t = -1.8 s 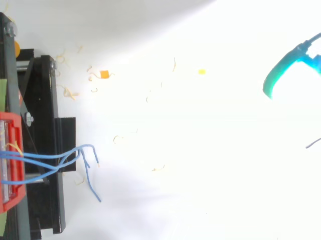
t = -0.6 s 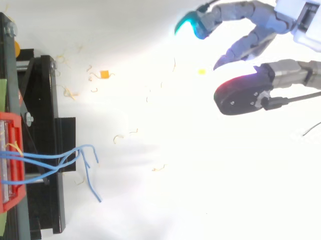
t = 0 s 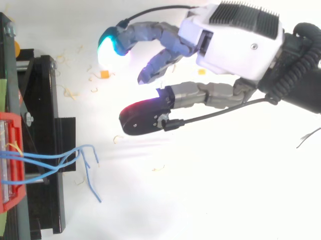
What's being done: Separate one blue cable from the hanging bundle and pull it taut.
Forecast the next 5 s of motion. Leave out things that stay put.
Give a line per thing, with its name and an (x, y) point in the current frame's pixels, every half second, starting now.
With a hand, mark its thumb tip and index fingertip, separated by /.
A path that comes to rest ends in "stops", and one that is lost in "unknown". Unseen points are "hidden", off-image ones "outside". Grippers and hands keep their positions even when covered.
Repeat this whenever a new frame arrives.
blue cable: (54, 157) (54, 157) (54, 157) (55, 163) (58, 170) (63, 175) (59, 178) (58, 179) (62, 179) (64, 180) (65, 177)
blue cable: (64, 165) (64, 165) (64, 165) (63, 172) (63, 178) (65, 183) (62, 188) (62, 190) (65, 190) stops
blue cable: (52, 172) (52, 172) (52, 172) (53, 178) (55, 183) (59, 188) (56, 194) (56, 196) (60, 197) (62, 198) (63, 196)
five-fingered robot hand: (121, 116)/(101, 54) (89, 163)/(69, 96) (68, 204)/(54, 142) (71, 211)/(63, 153) (77, 215)/(76, 165) (90, 212)/(97, 177) (81, 218)/(86, 186) (74, 229)/(74, 191) (67, 230)/(71, 192) (64, 223)/(72, 194) (68, 217)/(74, 194)

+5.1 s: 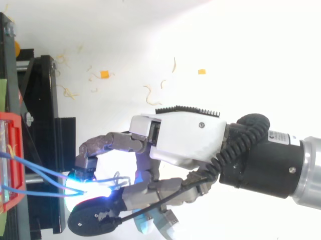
blue cable: (65, 177) (67, 168) (69, 159) (70, 151) (74, 148) (78, 146) (81, 144) (80, 143) (80, 143) (80, 139) (80, 139)
blue cable: (67, 188) (68, 180) (69, 172) (69, 164) (74, 158) (79, 152) (82, 148) (80, 149) (81, 151) (82, 145) (82, 144)
blue cable: (63, 196) (65, 188) (66, 180) (67, 173) (71, 167) (75, 161) (78, 156) (77, 160) (80, 165) (79, 158) (78, 158)
five-fingered robot hand: (69, 216)/(74, 194) (65, 195)/(77, 183) (60, 173)/(79, 173) (55, 152)/(81, 163) (65, 154)/(88, 158) (76, 156)/(94, 154) (82, 159)/(98, 150) (75, 167)/(92, 149) (78, 179)/(90, 150) (83, 182)/(93, 149) (78, 175)/(94, 148)

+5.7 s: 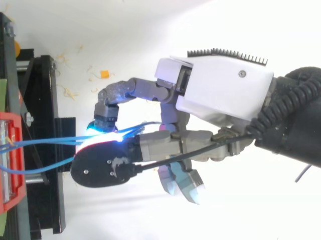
five-fingered robot hand: (72, 165)/(96, 146) (77, 172)/(97, 145) (86, 171)/(96, 144) (74, 165)/(95, 144) (84, 171)/(95, 144) (88, 177)/(95, 143) (81, 170)/(95, 143) (83, 182)/(96, 144) (80, 168)/(95, 144) (88, 173)/(95, 144) (84, 176)/(96, 144)

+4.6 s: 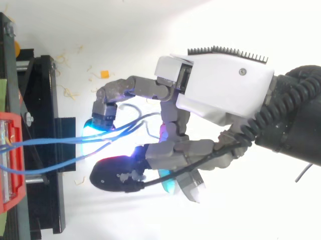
blue cable: (81, 158) (79, 160) (81, 166) (81, 165) (79, 160) (80, 160) (80, 154) (81, 155) (83, 155) (85, 158) (87, 161)
five-fingered robot hand: (91, 175)/(95, 143) (82, 171)/(96, 144) (80, 167)/(94, 144) (79, 164)/(94, 144) (76, 157)/(93, 143) (80, 172)/(95, 143) (79, 180)/(97, 142) (80, 155)/(97, 142) (97, 182)/(98, 142) (92, 176)/(99, 141) (87, 170)/(100, 140)

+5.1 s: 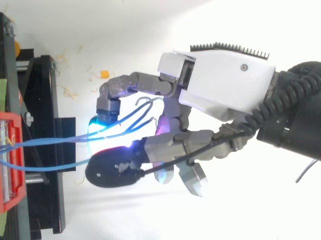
blue cable: (84, 136) (84, 134) (84, 131) (83, 128) (83, 125) (83, 125) (84, 109) (84, 104) (83, 102) (83, 97) (83, 97)
blue cable: (87, 140) (86, 139) (86, 140) (79, 143) (55, 152) (62, 146) (65, 148) (62, 147) stops
blue cable: (87, 161) (81, 151) (81, 154) (72, 159) (38, 172) (52, 163) (51, 167) (47, 167) stops
five-fingered robot hand: (86, 169)/(100, 140) (71, 134)/(101, 139) (86, 152)/(104, 135) (95, 163)/(108, 130) (82, 144)/(114, 120) (77, 117)/(113, 119) (91, 118)/(112, 97) (82, 113)/(110, 90) (89, 106)/(111, 86) (95, 103)/(113, 73) (79, 81)/(112, 70)

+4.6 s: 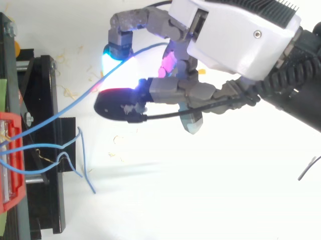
blue cable: (83, 95) (83, 98) (82, 88) (80, 86) (79, 88) (79, 85) (79, 78) (69, 70) (67, 64) (76, 71) (89, 90)
five-fingered robot hand: (96, 102)/(113, 70) (75, 76)/(112, 70) (88, 89)/(113, 58) (94, 94)/(112, 56) (102, 104)/(110, 57) (105, 93)/(111, 53) (113, 74)/(114, 37) (98, 64)/(89, 24) (93, 52)/(75, 6) (100, 59)/(87, 18) (122, 80)/(115, 41)

